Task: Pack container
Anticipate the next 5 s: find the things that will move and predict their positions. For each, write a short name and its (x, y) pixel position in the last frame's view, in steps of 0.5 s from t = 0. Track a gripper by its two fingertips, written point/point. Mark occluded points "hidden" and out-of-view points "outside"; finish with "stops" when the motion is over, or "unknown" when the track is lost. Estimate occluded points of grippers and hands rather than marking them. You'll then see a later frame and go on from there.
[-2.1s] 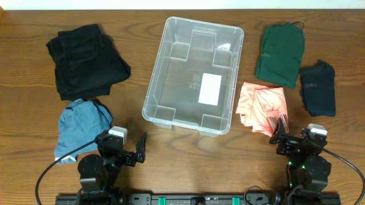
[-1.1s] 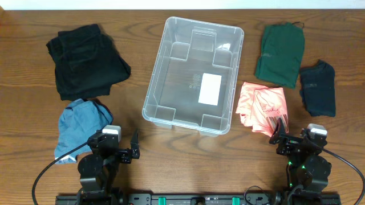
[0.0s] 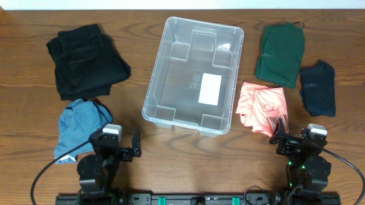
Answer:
black folded garment: (87, 63) (87, 63) (87, 63) (87, 63) (87, 63) (87, 63) (88, 62) (89, 61) (86, 57) (88, 37) (136, 35)
robot's left gripper: (110, 122)/(139, 126) (81, 99)/(113, 93) (38, 46)/(77, 37) (21, 73)/(44, 53) (28, 79)/(41, 61) (17, 80)/(34, 63) (54, 80)/(68, 66) (69, 74)/(77, 67) (72, 65)/(73, 64) (44, 21)/(45, 20) (138, 30)/(140, 30)

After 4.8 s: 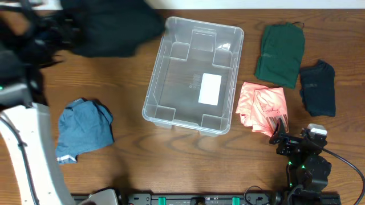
black folded garment: (111, 22) (173, 55) (182, 64) (190, 72) (196, 75) (200, 78) (201, 80) stops
clear plastic bin: (194, 76) (194, 76) (194, 76) (195, 76) (201, 75) (206, 75) stops
robot's left gripper: (93, 11)/(96, 11) (162, 51)/(163, 52) (187, 64)/(189, 65) (189, 64)/(190, 64) (201, 67)/(203, 67) (182, 65)/(206, 69) (175, 53)/(194, 56) (184, 76)/(195, 80) (180, 81)/(193, 86) (120, 40)/(157, 43) (42, 96)/(74, 80)

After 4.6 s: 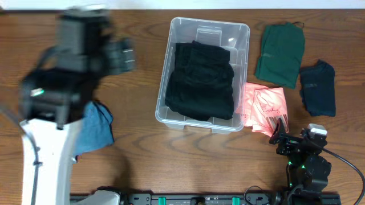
light blue folded garment: (83, 129) (83, 129) (83, 129) (86, 125) (92, 119) (99, 112) (101, 111) (101, 111) (101, 111) (102, 110) (109, 107)
robot's left gripper: (87, 48)/(126, 46) (36, 104)/(65, 85) (46, 139)/(63, 116) (65, 142)/(77, 121) (71, 128)/(83, 111) (83, 116)/(91, 109) (85, 118)/(96, 107) (66, 107)/(81, 99) (59, 114)/(77, 104) (79, 113)/(93, 103) (94, 106)/(109, 100)

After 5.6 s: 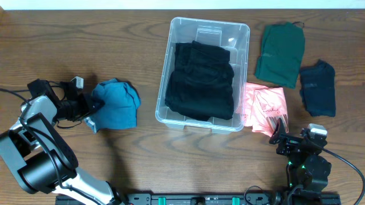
light blue folded garment: (113, 106) (113, 72) (174, 41) (206, 78) (213, 96) (214, 102) (213, 102) stops
robot's left gripper: (103, 102)/(103, 102) (102, 64)/(102, 64) (162, 33)/(163, 33) (202, 69)/(203, 69) (211, 94)/(212, 94) (208, 97)/(211, 97) (201, 84)/(212, 83) (205, 85)/(212, 85) (210, 103)/(217, 104) (206, 86)/(217, 88) (126, 52)/(144, 49)

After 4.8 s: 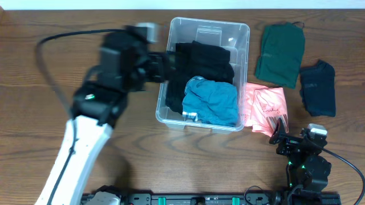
robot's left gripper: (160, 53)/(178, 54) (71, 74)/(89, 63) (46, 89)/(74, 69) stops
robot's right gripper: (281, 119)/(309, 126) (281, 119)/(309, 126) (280, 111)/(309, 114) (292, 66)/(324, 72) (294, 38)/(321, 48) (295, 38)/(310, 52) (286, 49)/(297, 64) (282, 55)/(292, 67) (281, 53)/(293, 67) (291, 56)/(300, 70) (278, 54)/(284, 63)

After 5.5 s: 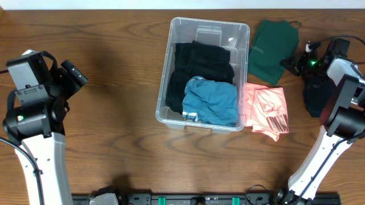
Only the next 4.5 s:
green folded garment: (273, 51) (287, 48) (283, 34) (247, 30) (196, 37) (187, 46) (198, 53) (202, 52) stops
robot's right gripper: (278, 62)/(279, 62) (285, 51)/(285, 51) (305, 16)/(305, 16) (245, 5)/(245, 5) (199, 20)/(199, 20) (196, 27)/(196, 27) (214, 42)/(214, 42) (218, 40)/(223, 41) (238, 16)/(245, 16) (304, 43)/(323, 59)

